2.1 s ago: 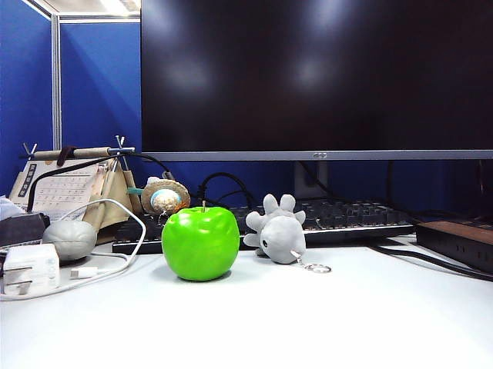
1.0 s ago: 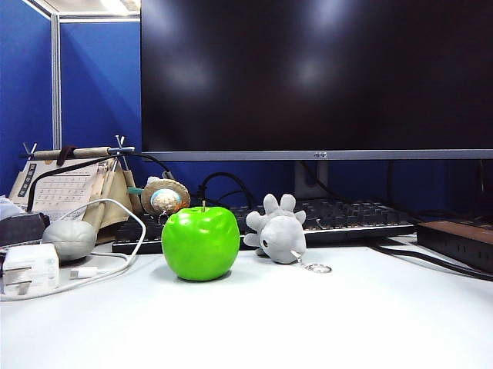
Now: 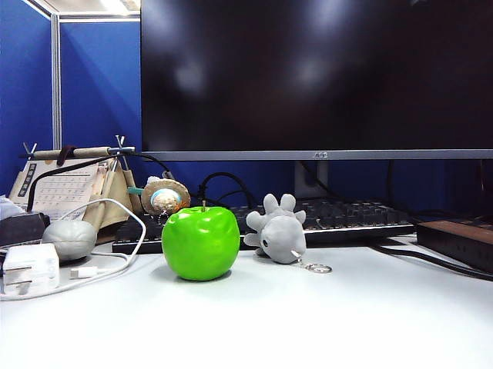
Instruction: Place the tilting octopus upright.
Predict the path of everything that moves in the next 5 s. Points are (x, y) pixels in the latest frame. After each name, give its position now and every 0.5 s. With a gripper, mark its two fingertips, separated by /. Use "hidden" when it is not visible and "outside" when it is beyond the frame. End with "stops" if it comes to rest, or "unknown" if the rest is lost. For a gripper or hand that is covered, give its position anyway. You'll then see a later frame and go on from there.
robot's left gripper: outside (148, 75)/(148, 74) (137, 103)/(137, 102) (145, 88)/(145, 87) (145, 87)/(146, 86) stops
robot's right gripper: outside (313, 120)/(315, 123) (307, 129)/(309, 131) (297, 152)/(306, 159) (285, 200)/(303, 211) (289, 224)/(313, 238) (296, 250)/(320, 263) (287, 259)/(310, 271) (295, 257)/(319, 265) (302, 267)/(327, 265) (317, 269)/(331, 268)

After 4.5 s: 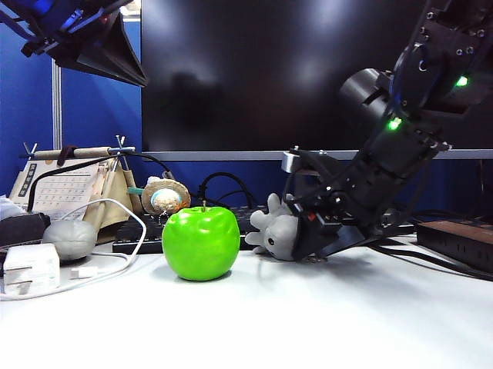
grey plush octopus keychain: (280, 228) (286, 229) (291, 230) (302, 227) (317, 220) (348, 216) (362, 225) (364, 237) (364, 256) stops
robot's left gripper: (147, 83)/(147, 83) (147, 83)/(147, 83) (147, 83)/(147, 83) (147, 83)/(147, 83) (147, 83)/(147, 83) (147, 83)/(147, 83) (146, 85)/(146, 85) (146, 86)/(146, 86) (146, 84)/(147, 84) outside outside
robot's right gripper: (301, 267)/(326, 265) (314, 269)/(332, 267) (325, 269)/(328, 269) (332, 267)/(335, 267) (339, 204)/(342, 204) (370, 182)/(373, 182) (389, 199)/(393, 200) (376, 198)/(404, 201) (371, 186)/(378, 187) (377, 37)/(380, 38) outside

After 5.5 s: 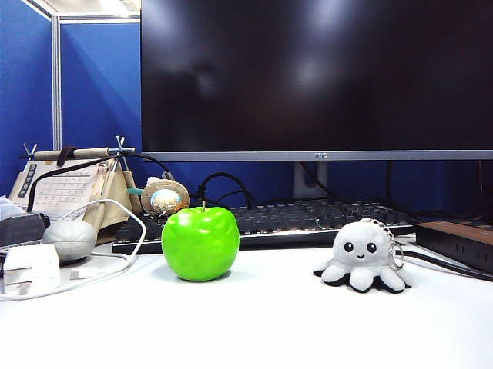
robot's left gripper: outside outside (29, 56)/(29, 56) (15, 70)/(15, 70) outside outside outside outside outside stops

